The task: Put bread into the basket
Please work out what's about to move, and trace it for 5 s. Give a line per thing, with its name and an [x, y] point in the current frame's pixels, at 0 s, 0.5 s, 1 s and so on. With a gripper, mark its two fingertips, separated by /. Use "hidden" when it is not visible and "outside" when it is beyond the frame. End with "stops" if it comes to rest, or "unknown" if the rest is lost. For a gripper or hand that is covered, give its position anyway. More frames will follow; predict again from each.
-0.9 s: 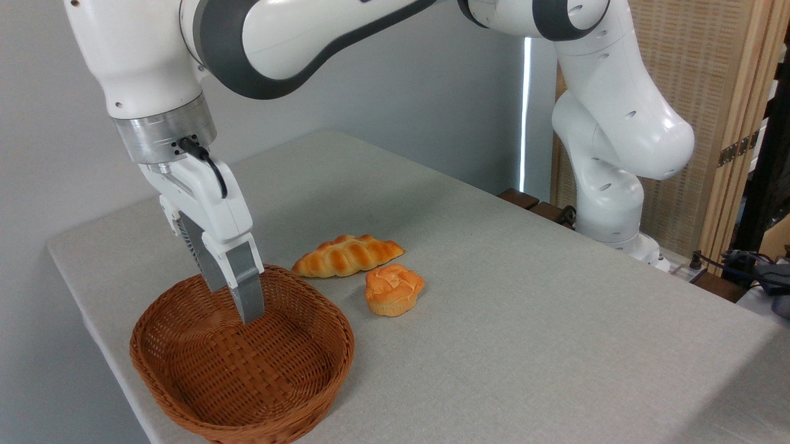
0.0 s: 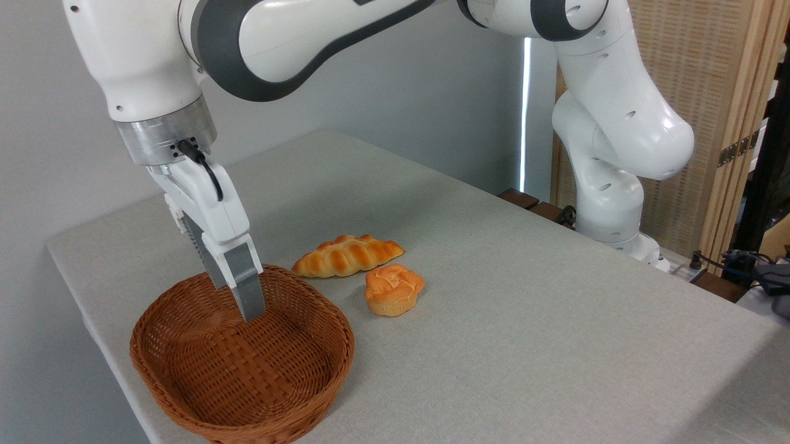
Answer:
round orange muffin bread: [394, 291] [394, 291] [394, 291] [394, 291] [394, 291] [394, 291] [394, 291] [394, 291] [392, 290] [379, 286] [332, 258]
robot gripper: [254, 319]/[221, 287] [294, 308]/[264, 276] [334, 296]/[307, 265] [374, 284]/[351, 254] [389, 287]/[368, 259] [405, 291]/[386, 264] [407, 300]/[389, 273] [401, 309]/[386, 283] [397, 305]/[385, 285] [384, 295]/[374, 277] [338, 267]/[332, 249]

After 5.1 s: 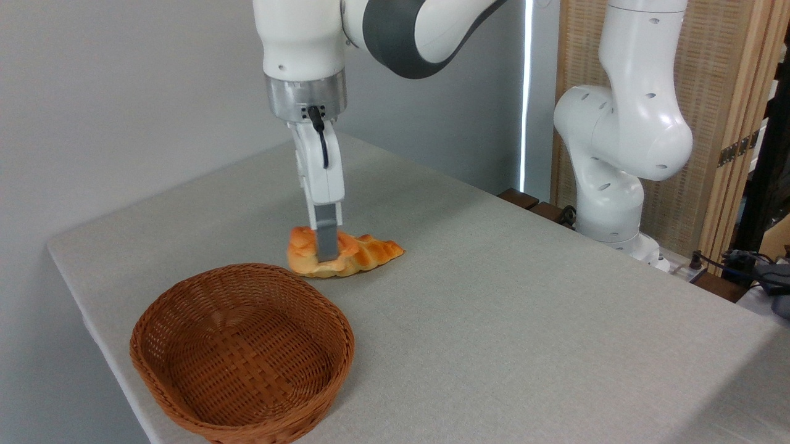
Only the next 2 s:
round orange muffin bread: [321, 252] [269, 297] [264, 302] [232, 334] [200, 366]
robot gripper: [327, 260]/[322, 243] [279, 311]/[264, 287] [274, 319]/[257, 285] [304, 310]/[280, 274] [334, 301]/[304, 264]

